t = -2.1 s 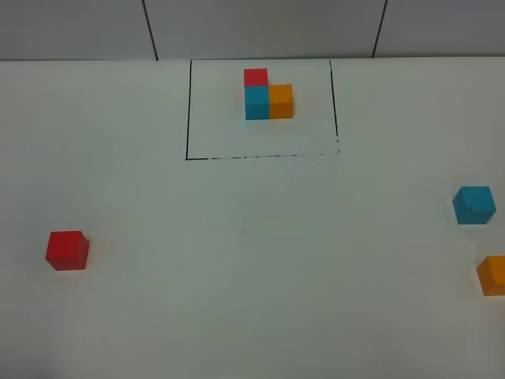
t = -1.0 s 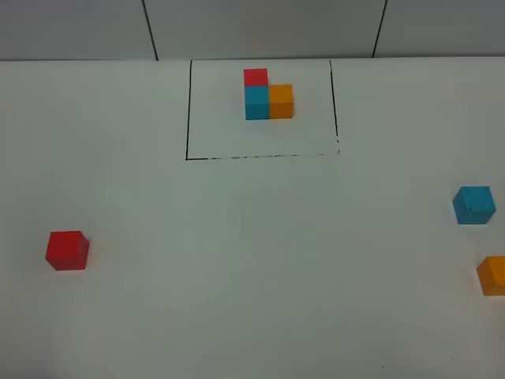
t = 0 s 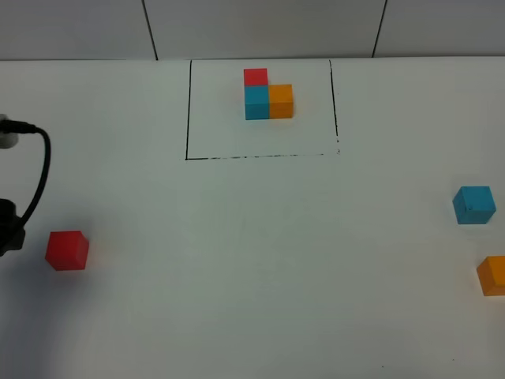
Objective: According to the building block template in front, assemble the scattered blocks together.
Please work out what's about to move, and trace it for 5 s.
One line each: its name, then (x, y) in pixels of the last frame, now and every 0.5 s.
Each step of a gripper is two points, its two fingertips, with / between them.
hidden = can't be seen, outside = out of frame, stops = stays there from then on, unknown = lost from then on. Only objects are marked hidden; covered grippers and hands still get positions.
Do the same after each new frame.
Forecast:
red cube: (67, 250) (67, 250) (67, 250) (67, 250) (88, 235) (120, 210) (152, 186) (194, 177) (237, 171) (255, 168) (255, 168)
left gripper: (0, 261)/(16, 246) (0, 252)/(44, 243) (2, 248)/(68, 242) (12, 256)/(83, 251) (49, 244)/(104, 235) (100, 221)/(127, 206) (151, 197)/(151, 177) (193, 190)/(191, 168) (233, 187)/(235, 163) (249, 186)/(252, 161) (249, 186)/(253, 161)

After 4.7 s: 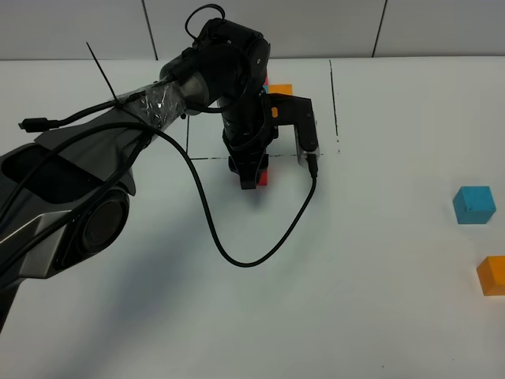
left gripper: (249, 186)/(252, 161) (249, 186)/(253, 161) (254, 188)/(257, 145) (220, 134)/(217, 97) (134, 114)/(124, 81) outside outside outside outside outside outside

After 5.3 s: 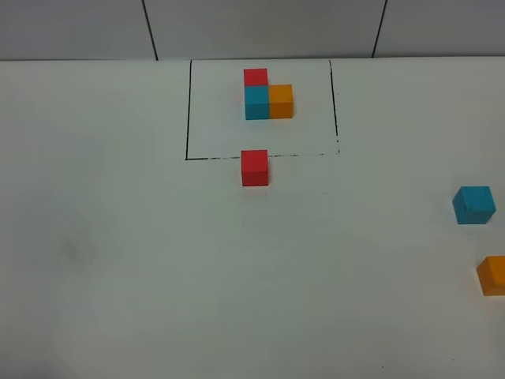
blue cube: (474, 205) (474, 205) (474, 205) (474, 205) (474, 205) (474, 205) (471, 205) (468, 205) (412, 201) (306, 199) (264, 203)
right gripper: outside outside outside outside outside (491, 225)/(503, 228) (475, 219)/(497, 221) (459, 214)/(491, 215) (397, 210)/(434, 208) (289, 208)/(325, 206) (248, 212)/(280, 211)

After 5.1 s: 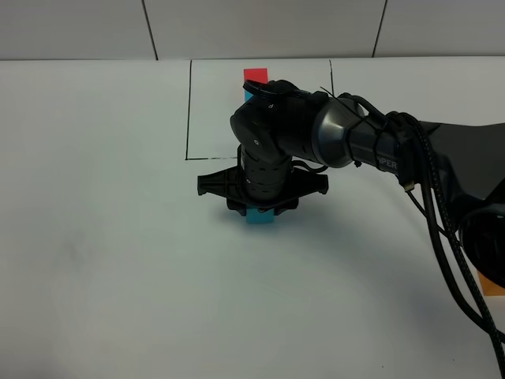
blue cube: (260, 205) (256, 203) (255, 201) (255, 198) (253, 195) stops
right gripper: (244, 212)/(276, 212) (241, 212)/(272, 211) (239, 209)/(271, 208) (239, 206)/(270, 205) (238, 204)/(270, 203) (238, 203)/(270, 202) (238, 201)/(270, 199) (238, 200)/(270, 199) (238, 200)/(270, 200) (225, 208)/(288, 207) (248, 197)/(330, 181)

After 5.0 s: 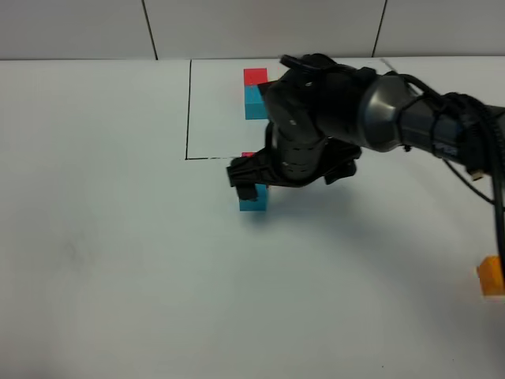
orange cube: (497, 276) (497, 276) (497, 276) (497, 276) (497, 276) hidden hidden (452, 237) (347, 194) (311, 193) (297, 195)
right gripper: (248, 197)/(330, 181) (391, 236)/(470, 221) (451, 263)/(503, 253) (465, 280)/(503, 274) (469, 284)/(503, 279) (480, 289)/(503, 275) (491, 294)/(503, 271) (459, 259)/(463, 229) (366, 221)/(359, 187) (328, 218)/(323, 184) (313, 220)/(309, 186)

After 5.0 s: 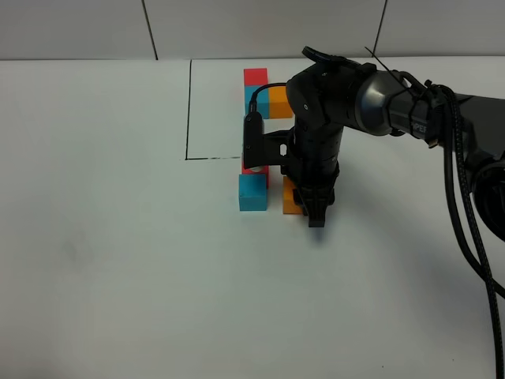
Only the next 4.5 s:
orange cube: (297, 195) (294, 193) (289, 192) (287, 192) (285, 192) (282, 193) stops
right gripper: (313, 220)/(309, 186) (310, 219)/(305, 186) (305, 218)/(300, 184) (302, 218)/(298, 184) (300, 218)/(296, 184) (299, 219)/(294, 185) (297, 219)/(292, 185) (297, 220)/(292, 186) (295, 220)/(290, 185) (294, 217)/(287, 165)

